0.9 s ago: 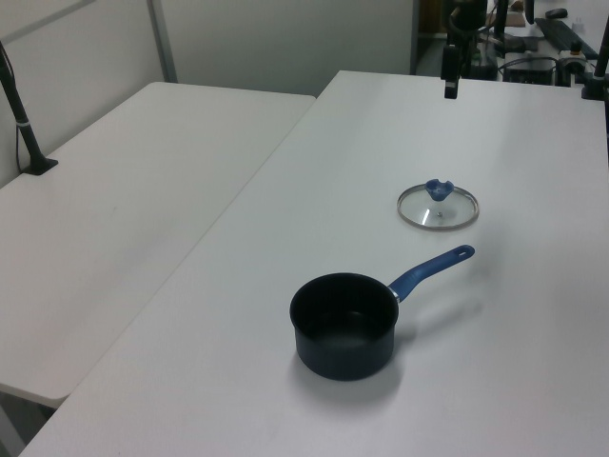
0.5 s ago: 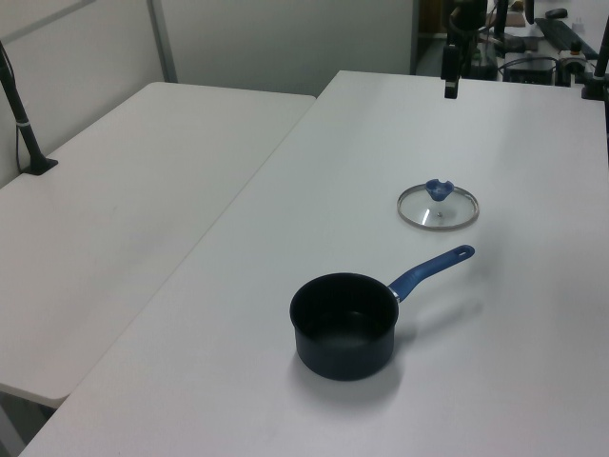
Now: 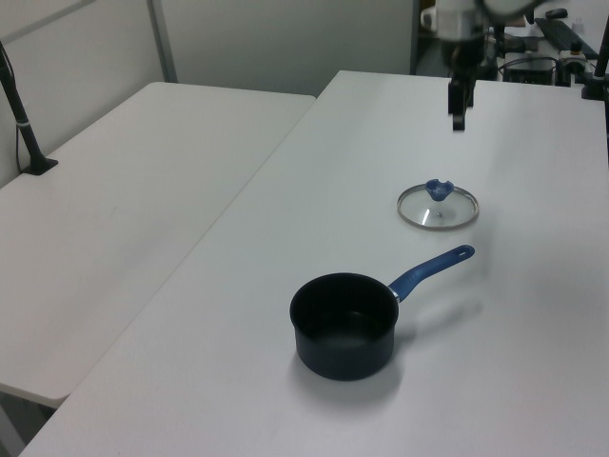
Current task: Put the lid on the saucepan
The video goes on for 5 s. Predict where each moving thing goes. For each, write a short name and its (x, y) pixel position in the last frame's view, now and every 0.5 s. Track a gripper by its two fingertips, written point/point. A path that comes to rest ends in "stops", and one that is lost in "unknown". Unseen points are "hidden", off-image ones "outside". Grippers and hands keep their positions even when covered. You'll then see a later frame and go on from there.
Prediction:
glass lid with blue knob: (438, 205) (437, 205) (436, 206) (433, 207) (434, 206) (427, 201) (388, 203) (355, 253) (351, 287) (351, 298) (353, 303)
robot gripper: (459, 129)/(462, 114) (442, 191)/(446, 173) (436, 202)/(440, 185) (432, 200)/(436, 185) (430, 200)/(434, 190) (423, 194)/(427, 185) (385, 195)/(390, 186) (352, 242)/(358, 232) (348, 276)/(354, 264) (346, 285)/(352, 273) (341, 290)/(347, 278)

